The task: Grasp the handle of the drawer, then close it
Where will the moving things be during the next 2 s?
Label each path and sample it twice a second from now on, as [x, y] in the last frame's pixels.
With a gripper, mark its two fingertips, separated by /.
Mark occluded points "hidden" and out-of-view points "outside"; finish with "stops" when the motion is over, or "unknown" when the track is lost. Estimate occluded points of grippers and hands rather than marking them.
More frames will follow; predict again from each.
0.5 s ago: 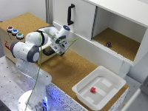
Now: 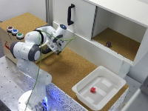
wooden drawer with black handle: [41, 48] [38, 46] [35, 44] [32, 43] [32, 42]
gripper: [55, 49]/[54, 48] [52, 47]/[51, 46] [48, 44]/[46, 43] [45, 43]/[43, 41] [48, 41]/[42, 36]

